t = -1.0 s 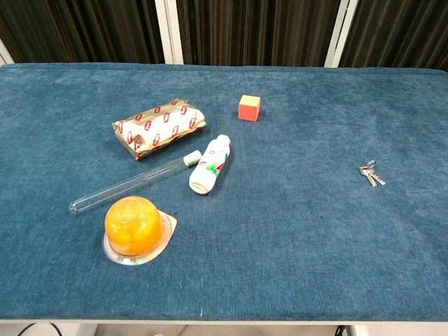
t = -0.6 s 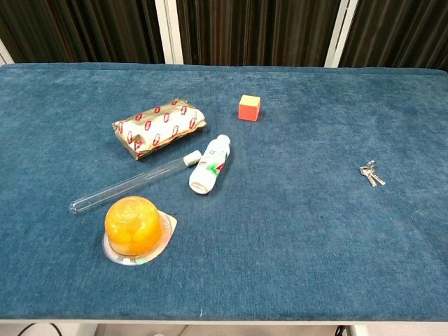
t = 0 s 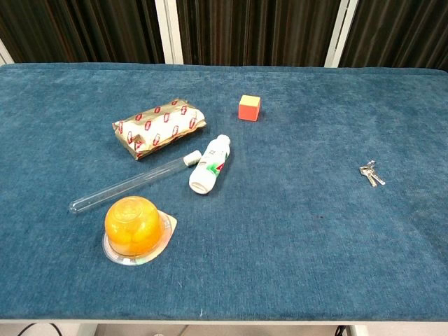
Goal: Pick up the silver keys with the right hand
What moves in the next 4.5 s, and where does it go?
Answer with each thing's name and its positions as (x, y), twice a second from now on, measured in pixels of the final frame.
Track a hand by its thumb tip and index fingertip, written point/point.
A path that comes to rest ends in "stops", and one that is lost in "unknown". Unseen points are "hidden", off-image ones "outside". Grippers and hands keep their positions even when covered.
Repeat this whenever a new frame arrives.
silver keys: (371, 174) (371, 174) (371, 174) (371, 174) (371, 174) (371, 174) (370, 172) (367, 164) (358, 132) (334, 46)
black and silver robot hand: outside (438, 158)/(414, 127) (398, 161)/(380, 140) (383, 165)/(372, 152) (374, 167)/(370, 159) (370, 166)/(369, 161) (367, 164)/(369, 161) (368, 157)/(369, 152) (366, 143)/(367, 139) outside

